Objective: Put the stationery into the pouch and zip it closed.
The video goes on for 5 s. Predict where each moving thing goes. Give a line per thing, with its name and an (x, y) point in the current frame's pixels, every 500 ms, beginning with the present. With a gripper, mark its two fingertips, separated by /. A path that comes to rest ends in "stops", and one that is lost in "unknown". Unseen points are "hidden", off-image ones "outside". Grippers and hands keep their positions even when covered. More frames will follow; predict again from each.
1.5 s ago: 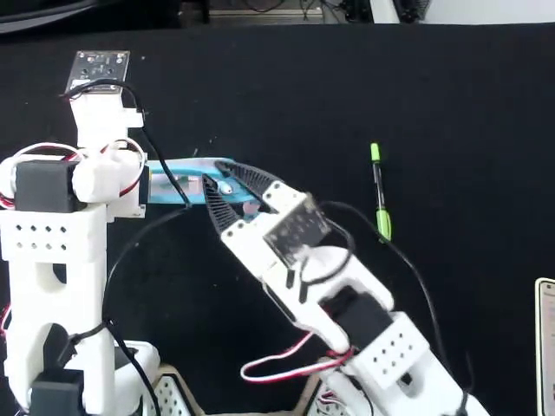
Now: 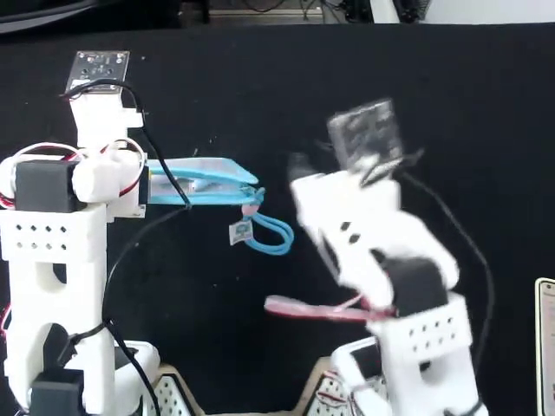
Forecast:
green and black pen: hidden hidden (380, 192) hidden hidden (344, 199) (340, 220) (336, 241) (332, 235) (318, 212) (267, 202)
right gripper: (295, 156)/(319, 144) (323, 157)/(348, 149) (350, 159)/(377, 153) (365, 160)/(385, 157) (371, 162)/(379, 160) (330, 165)/(339, 162) (324, 184)/(333, 180) (318, 203)/(327, 199) (312, 197)/(321, 192) (294, 179)/(306, 171) (241, 177)/(257, 163)

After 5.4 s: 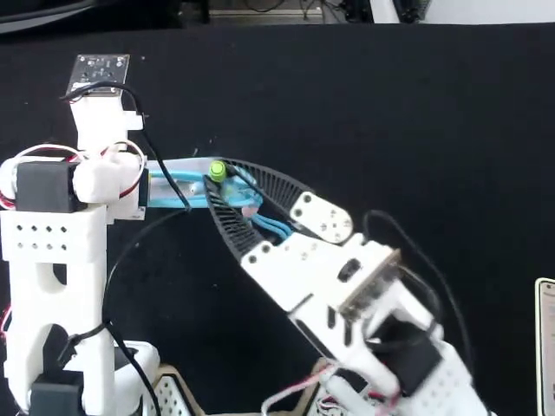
blue mesh zipper pouch: (187, 183) (187, 182) (187, 182) (187, 183) (187, 185) (186, 185) (186, 185) (186, 185) (178, 185) (171, 186) (170, 186)
green and black pen: (243, 208) (235, 200) (228, 196) (222, 196) (204, 199) (203, 197) (207, 194) (207, 195) (199, 197) (191, 200) (190, 200)
left gripper: (124, 185)/(130, 185) (124, 185)/(130, 185) (124, 185)/(130, 185) (124, 185)/(130, 185) (124, 185)/(130, 185) (124, 185)/(130, 185) (124, 185)/(130, 185) (124, 186)/(130, 187) (117, 185)/(123, 187) (110, 185)/(116, 187) (108, 185)/(114, 187)
right gripper: (205, 176)/(221, 159) (204, 172)/(219, 157) (208, 176)/(220, 165) (214, 188)/(224, 179) (187, 199)/(195, 186) (202, 208)/(215, 192) (230, 216)/(247, 198) (243, 218)/(265, 192) (245, 219)/(268, 190) (248, 218)/(275, 192) (227, 232)/(251, 198)

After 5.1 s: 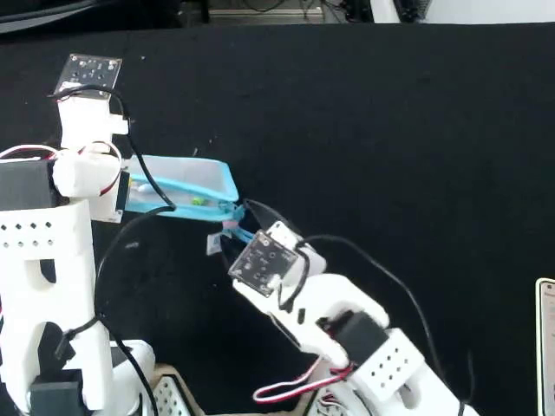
right gripper: (221, 236)/(245, 199) (225, 232)/(245, 205) (224, 230)/(242, 194) (223, 226)/(242, 193) stops

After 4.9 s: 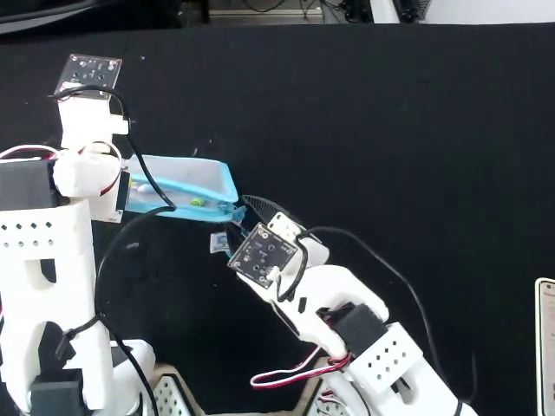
green and black pen: (190, 200) (188, 205) (187, 209) (197, 206) (199, 207) (200, 206) (201, 205) (202, 204) (203, 199) (205, 195) (206, 192)
right gripper: (226, 222)/(241, 195) (224, 231)/(240, 204) (222, 240)/(238, 213) (224, 233)/(239, 208) (225, 234)/(240, 210) (229, 231)/(243, 208) (232, 228)/(244, 202) (234, 228)/(246, 207) (239, 222)/(249, 204) (244, 216)/(252, 202) (246, 207)/(252, 197)

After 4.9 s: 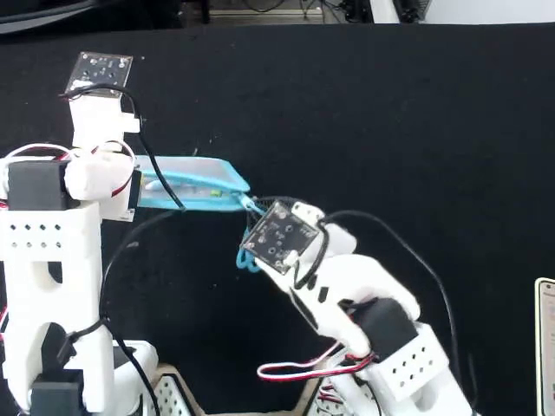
blue mesh zipper pouch: (179, 183) (176, 177) (172, 171) (168, 166) (162, 165) (156, 165) (156, 165) (141, 146) stops
left gripper: (118, 183)/(124, 185) (111, 174)/(126, 173) (104, 165)/(127, 161) (97, 156)/(129, 150) (74, 162)/(108, 160) (51, 169)/(87, 170) (100, 182)/(135, 185) (88, 150)/(121, 143) (96, 152)/(127, 146) (103, 155)/(134, 149) (111, 159)/(141, 153)
right gripper: (248, 211)/(254, 200) (238, 193)/(244, 183) (228, 175)/(234, 166) (218, 157)/(224, 148) (208, 153)/(214, 144) (198, 148)/(204, 140) (198, 148)/(204, 140) (186, 167)/(193, 157) (193, 172)/(201, 161) (200, 177)/(209, 165) (206, 181)/(216, 167)

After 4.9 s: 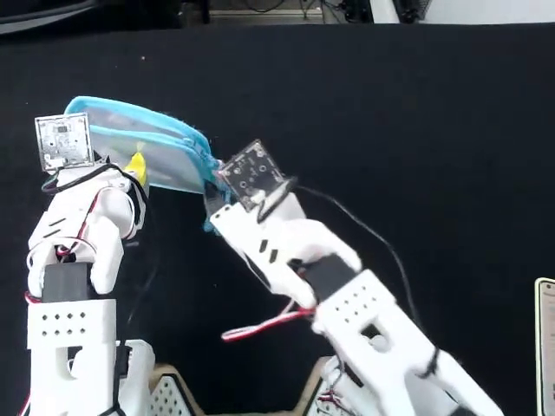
blue mesh zipper pouch: (141, 146) (143, 154) (145, 162) (140, 166) (156, 172) (156, 176) (154, 176) (156, 174) (158, 173) (156, 167) (152, 161)
green and black pen: hidden hidden hidden hidden hidden hidden (151, 167) (154, 164) (157, 161) (157, 154) (154, 148)
left gripper: (109, 157)/(140, 151) (116, 169)/(146, 164) (123, 180)/(153, 177) (120, 178)/(153, 176) (112, 182)/(146, 178) (134, 201)/(173, 208) (163, 209)/(212, 233) (160, 204)/(211, 225) (158, 200)/(209, 218) (148, 193)/(201, 205) (134, 187)/(189, 190)
right gripper: (206, 181)/(216, 168) (206, 181)/(217, 164) (207, 180)/(218, 159) (202, 168)/(213, 145) (166, 165)/(177, 146) (166, 166)/(176, 146) (167, 166)/(177, 146) (171, 162)/(182, 142) (176, 159)/(186, 139) stops

